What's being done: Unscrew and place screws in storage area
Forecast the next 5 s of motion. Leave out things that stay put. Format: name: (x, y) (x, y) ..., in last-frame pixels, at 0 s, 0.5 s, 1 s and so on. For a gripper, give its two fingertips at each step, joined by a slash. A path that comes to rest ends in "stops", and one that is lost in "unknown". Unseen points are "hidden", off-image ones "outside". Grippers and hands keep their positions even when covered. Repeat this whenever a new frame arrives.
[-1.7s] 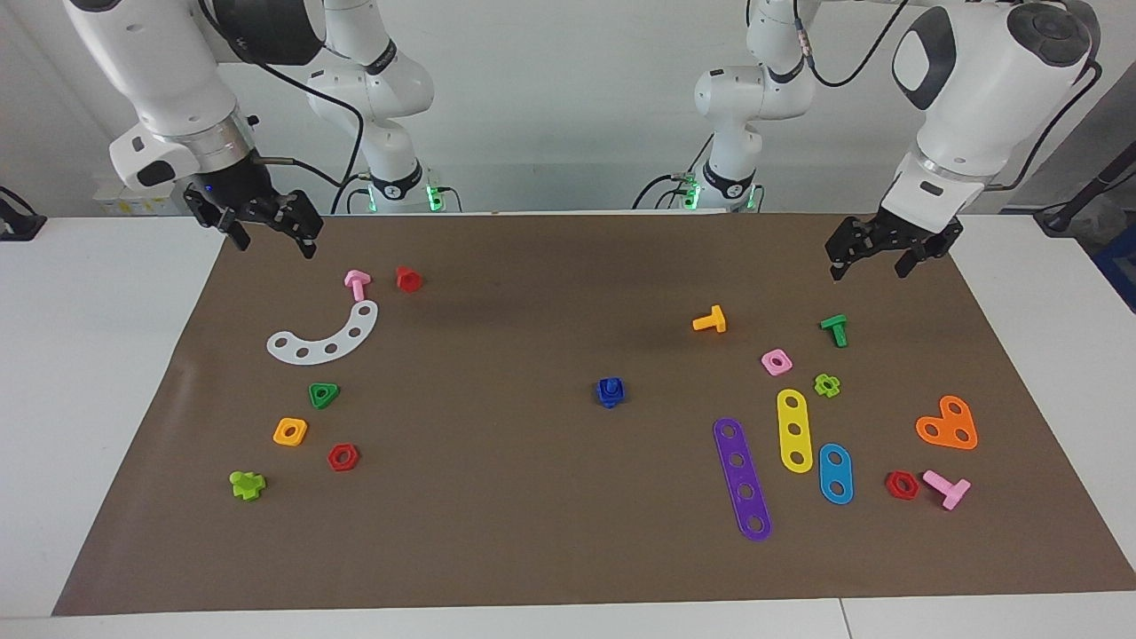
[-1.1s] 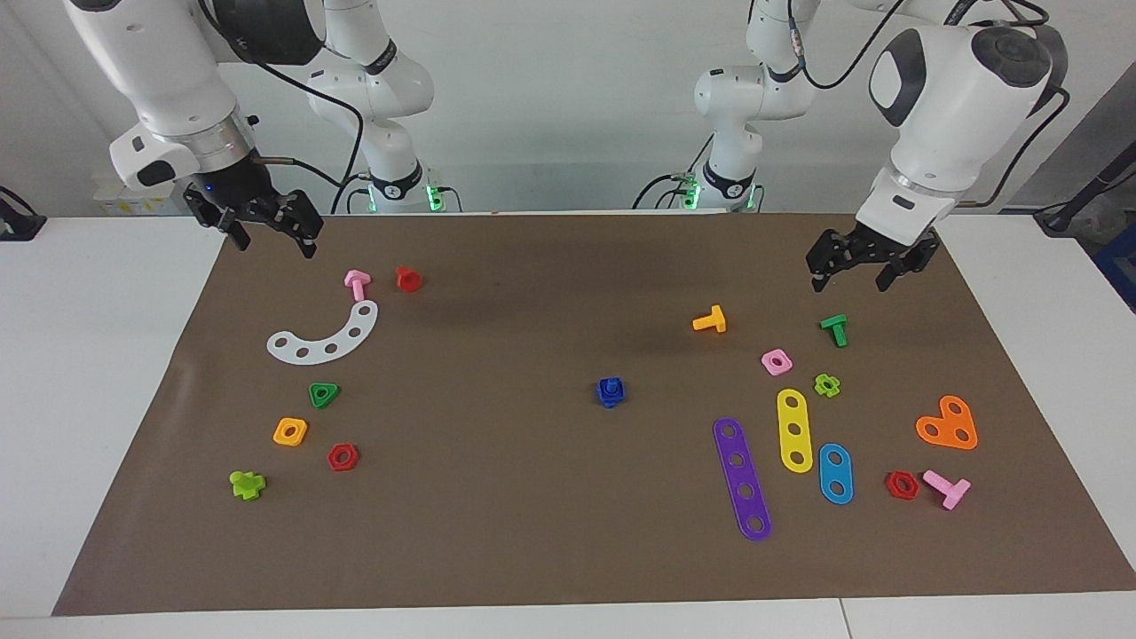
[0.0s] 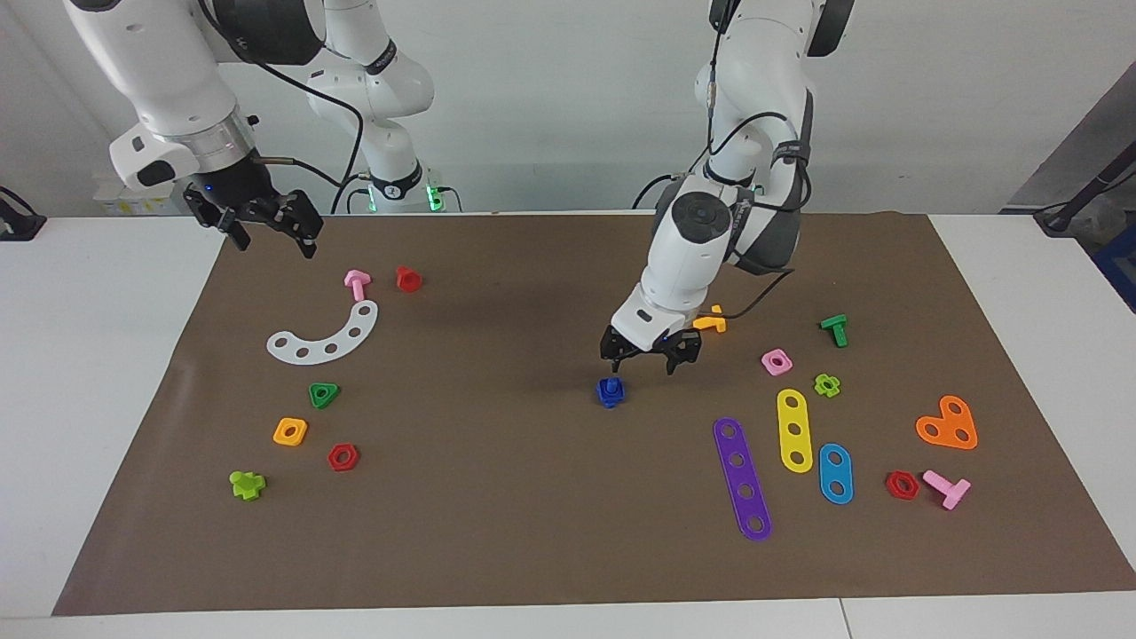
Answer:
blue square nut: (611, 389) (611, 389) (611, 389) (611, 389) (611, 389) (611, 389) (612, 389) (616, 387) (622, 384) (682, 399) (724, 403)
robot's left gripper: (618, 368)/(668, 370) (595, 385)/(642, 388) (593, 391)/(638, 393) (593, 391)/(634, 394) (590, 387)/(628, 390) (595, 387)/(626, 390) (598, 388)/(624, 390) (602, 389)/(626, 391) (608, 379)/(634, 380) (673, 397)/(699, 397) (723, 394)/(747, 396)

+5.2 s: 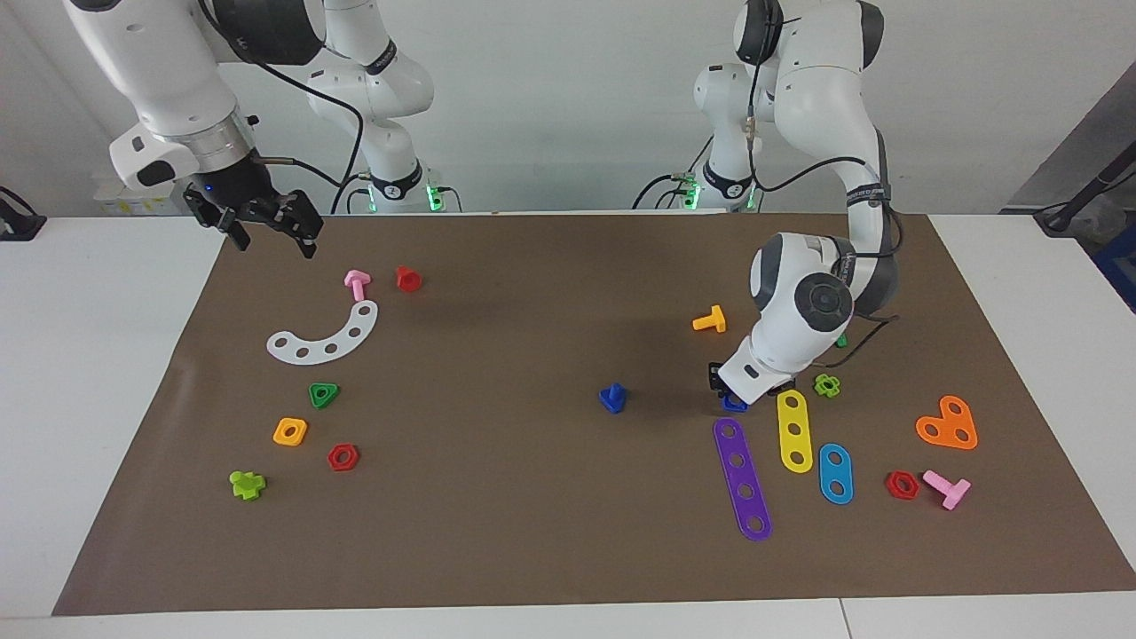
blue square nut: (733, 401) (726, 384) (723, 375) stops
robot's left gripper: (723, 390)/(747, 392) (715, 370)/(749, 373) (740, 364)/(790, 368) (805, 311)/(860, 310) (831, 258)/(890, 256) (833, 257)/(893, 254) (835, 260)/(895, 257) (830, 268)/(888, 266) (827, 266)/(885, 264) (850, 266)/(906, 262) (849, 266)/(905, 262)
robot's right gripper: (246, 245)/(308, 252) (246, 245)/(308, 252) (246, 245)/(308, 252) (246, 245)/(308, 252) (284, 259)/(349, 261) (472, 349)/(529, 345) (578, 382)/(628, 377) (597, 388)/(631, 384) (594, 392)/(625, 388) (599, 395)/(625, 391) (607, 394)/(617, 393)

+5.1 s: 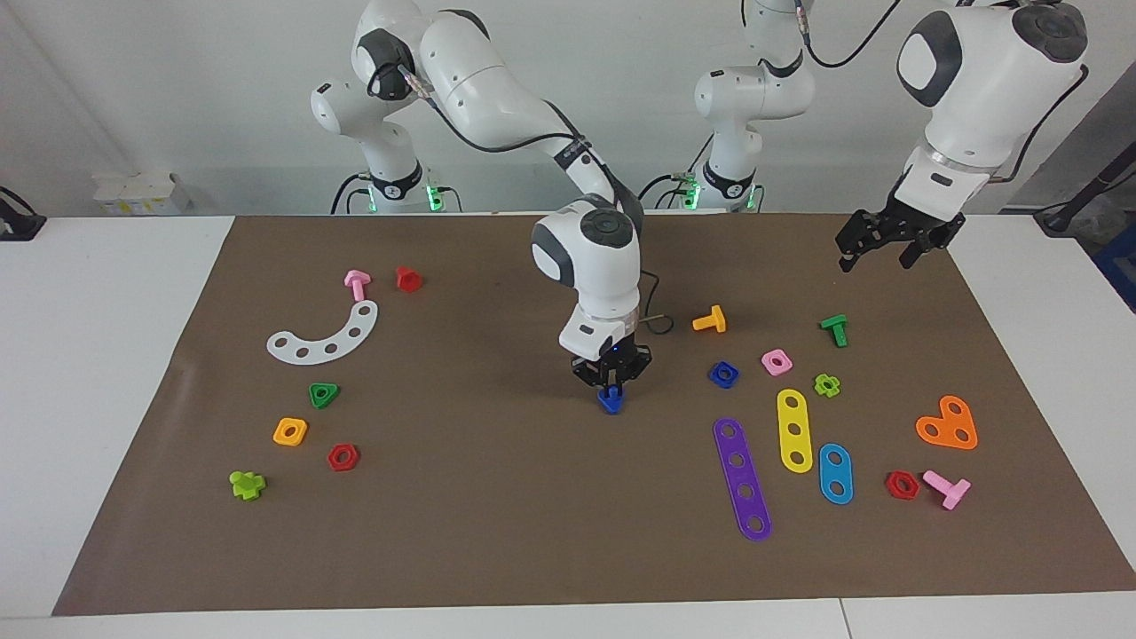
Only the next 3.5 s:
blue screw: (611, 399) (510, 413) (398, 403) (373, 405) stops
robot's right gripper: (606, 395)/(615, 393) (500, 407)/(512, 406) (363, 396)/(375, 394) (363, 400)/(374, 399) (351, 401)/(374, 398) (287, 363)/(346, 361) (214, 256)/(274, 259) (192, 242)/(251, 247)

